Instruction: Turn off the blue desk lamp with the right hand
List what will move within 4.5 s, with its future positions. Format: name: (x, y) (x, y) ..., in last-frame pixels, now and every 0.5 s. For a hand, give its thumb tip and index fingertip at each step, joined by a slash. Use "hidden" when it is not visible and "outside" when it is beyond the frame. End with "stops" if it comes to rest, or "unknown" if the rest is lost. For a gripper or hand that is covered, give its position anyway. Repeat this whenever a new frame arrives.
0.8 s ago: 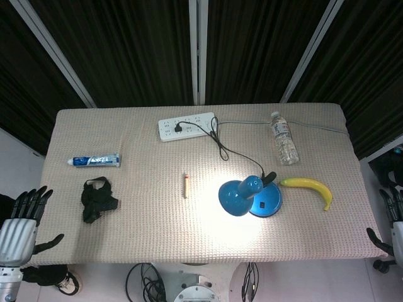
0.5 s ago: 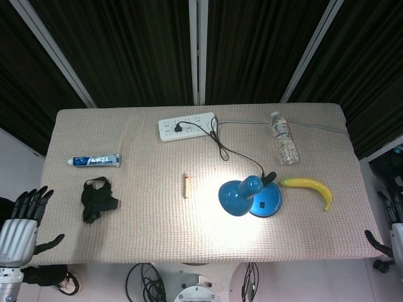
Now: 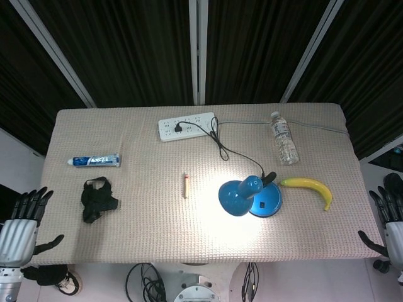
right robot hand: (360, 232)/(370, 192) (345, 231)/(351, 191) (313, 243)/(304, 202) (287, 237)/(271, 206) (280, 228)/(265, 205) (280, 226)/(265, 204) (278, 225)/(263, 204) (278, 225)/(261, 204) (304, 219)/(294, 192) (326, 214)/(319, 182)

